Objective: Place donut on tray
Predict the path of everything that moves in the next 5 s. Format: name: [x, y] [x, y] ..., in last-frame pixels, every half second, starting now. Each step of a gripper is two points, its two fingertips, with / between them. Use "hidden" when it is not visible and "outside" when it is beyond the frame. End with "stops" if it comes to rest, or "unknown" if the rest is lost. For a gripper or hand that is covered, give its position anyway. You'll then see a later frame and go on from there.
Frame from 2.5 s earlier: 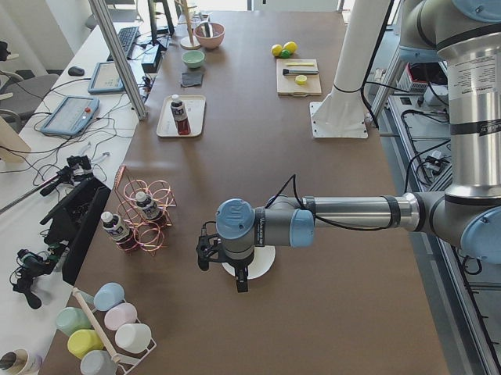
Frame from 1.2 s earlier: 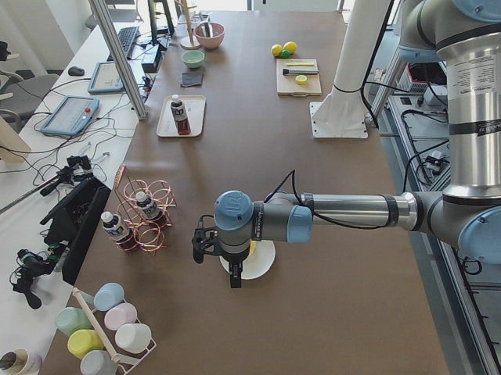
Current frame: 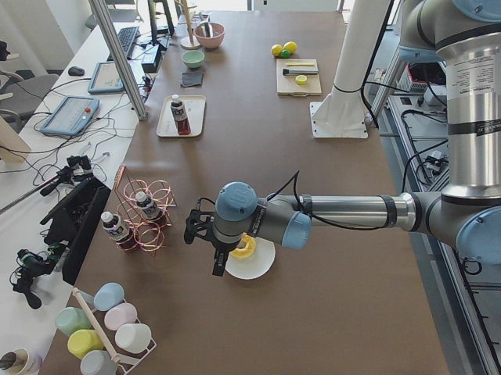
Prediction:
round white plate: [248, 256] [248, 254] [248, 252] [247, 250] [247, 249] [247, 249] [246, 247] [245, 243] [243, 238] [239, 203] [235, 168]
yellow glazed donut: [242, 246] [242, 245] [241, 244] [241, 243] [241, 243] [241, 243] [240, 241] [239, 238] [237, 234] [231, 200] [226, 167]
robot's left gripper: [217, 269]/[224, 241] [218, 272]/[225, 244] [219, 286]/[226, 259] [229, 282]/[234, 257] [231, 281]/[235, 262] [235, 283]/[238, 269] [238, 284]/[240, 273] [241, 277]/[241, 277] [238, 268]/[238, 267] [228, 233]/[228, 233] [232, 192]/[232, 191]
robot's right gripper: [263, 6]/[264, 0] [257, 9]/[255, 2] [253, 13]/[251, 7] [252, 21]/[250, 15] [249, 26]/[248, 20] [249, 26]/[248, 21] [249, 26]/[248, 21] [249, 26]/[248, 20] [249, 26]/[248, 20] [248, 26]/[247, 21] [241, 39]/[241, 35]

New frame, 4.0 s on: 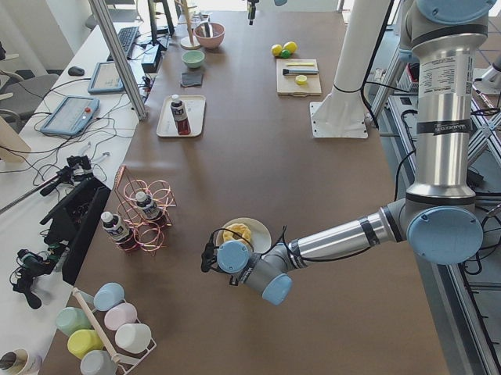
round white plate: [243, 240] [239, 205] [235, 170] [234, 141] [236, 117] [241, 107] [247, 99] [253, 91] stops
yellow glazed donut: [237, 235] [231, 202] [226, 168] [225, 140] [230, 117] [236, 107] [242, 99] [249, 92] stops
robot's left gripper: [239, 268]/[239, 268] [228, 235]/[229, 234] [232, 193]/[232, 192] [234, 161]/[234, 161] [241, 133]/[241, 132] [257, 114]/[257, 114] [262, 106]/[262, 106] stops
robot's right gripper: [249, 26]/[248, 20] [248, 26]/[247, 21] [241, 38]/[241, 34] [242, 60]/[242, 56] [247, 71]/[248, 68] [250, 73]/[253, 69] [252, 75]/[256, 71] [256, 80]/[259, 75] [259, 82]/[262, 79] stops

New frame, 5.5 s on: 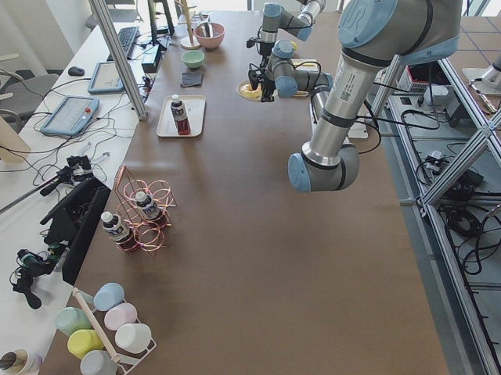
round white plate: [254, 90] [255, 88] [245, 85] [233, 82] [216, 82] [194, 88] [181, 98] [178, 105] [182, 109] stops
yellow glazed donut: [250, 91] [251, 88] [241, 85] [229, 81] [211, 80] [189, 85] [176, 95] [172, 104] [177, 107] stops
robot's left gripper: [263, 102]/[263, 102] [264, 105]/[263, 99] [267, 108]/[264, 91] [266, 116]/[264, 99] [257, 138]/[258, 120] [250, 176]/[254, 155] [248, 196]/[252, 173] [249, 199]/[253, 177] [246, 200]/[250, 177] [245, 201]/[250, 178] [240, 216]/[247, 193]
robot's right gripper: [262, 82]/[262, 82] [263, 80]/[263, 80] [262, 79]/[262, 79] [253, 76]/[253, 76] [230, 75]/[231, 75] [209, 84]/[209, 84] [197, 94]/[197, 94] [192, 99]/[194, 99] [190, 92]/[202, 90] [206, 64]/[217, 62] [229, 36]/[235, 31]

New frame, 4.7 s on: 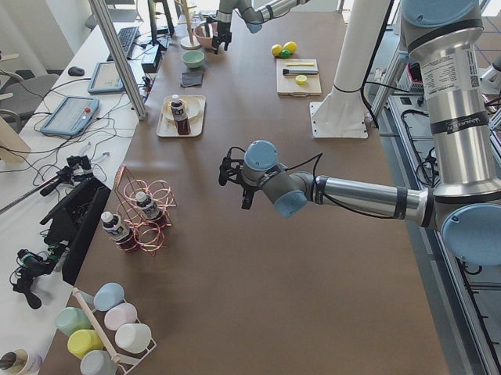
robot's left gripper: [245, 204]/[250, 181] [238, 224]/[245, 201] [238, 253]/[247, 229] [240, 294]/[249, 266] [229, 296]/[238, 267] [232, 302]/[240, 273] [229, 300]/[238, 271] [231, 303]/[240, 274] stops
robot's right gripper: [214, 55]/[223, 51] [235, 28]/[239, 22] [247, 5]/outside [250, 3]/outside [251, 3]/outside stops

